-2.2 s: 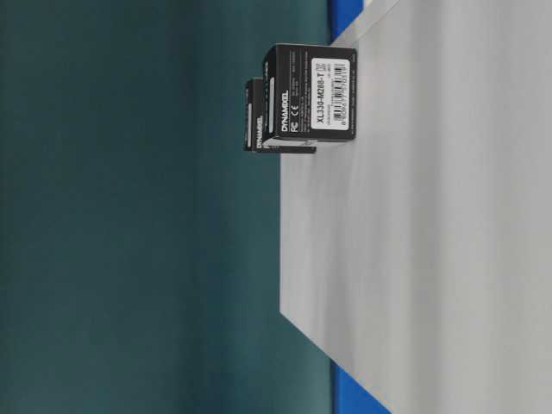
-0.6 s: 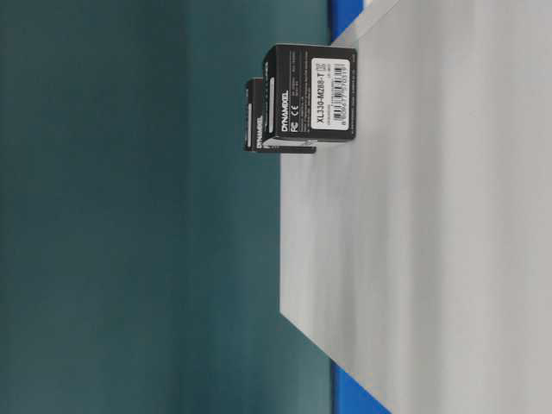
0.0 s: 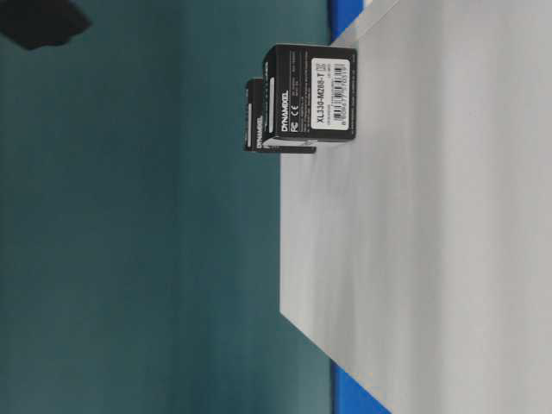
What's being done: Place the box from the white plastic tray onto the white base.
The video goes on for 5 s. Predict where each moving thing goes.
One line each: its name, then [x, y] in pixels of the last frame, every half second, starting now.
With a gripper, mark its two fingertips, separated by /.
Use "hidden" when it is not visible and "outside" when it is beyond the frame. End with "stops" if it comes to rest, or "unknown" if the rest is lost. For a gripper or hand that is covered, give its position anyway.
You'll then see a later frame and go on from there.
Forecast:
black Dynamixel box: hidden hidden hidden hidden hidden hidden hidden hidden [262, 43] [300, 49] [339, 56]
black robot gripper: outside outside outside outside outside outside outside outside [284, 28]/[263, 60] [326, 36]/[296, 68] [368, 45]/[329, 76]

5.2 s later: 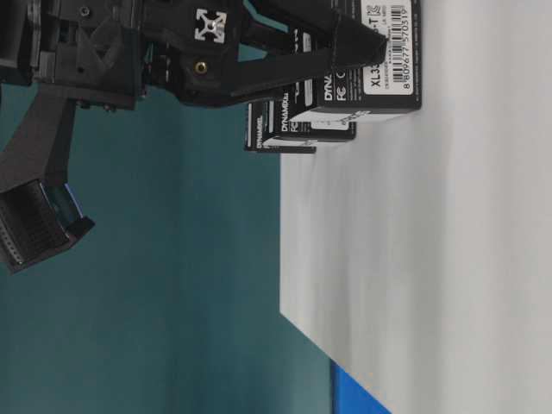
black robot gripper: [386, 49]/[343, 79] [392, 45]/[348, 76] [414, 25]/[351, 68] [412, 32]/[346, 74] [335, 52]/[294, 83] [170, 65]/[159, 72] [94, 20]/[87, 25] outside outside outside outside

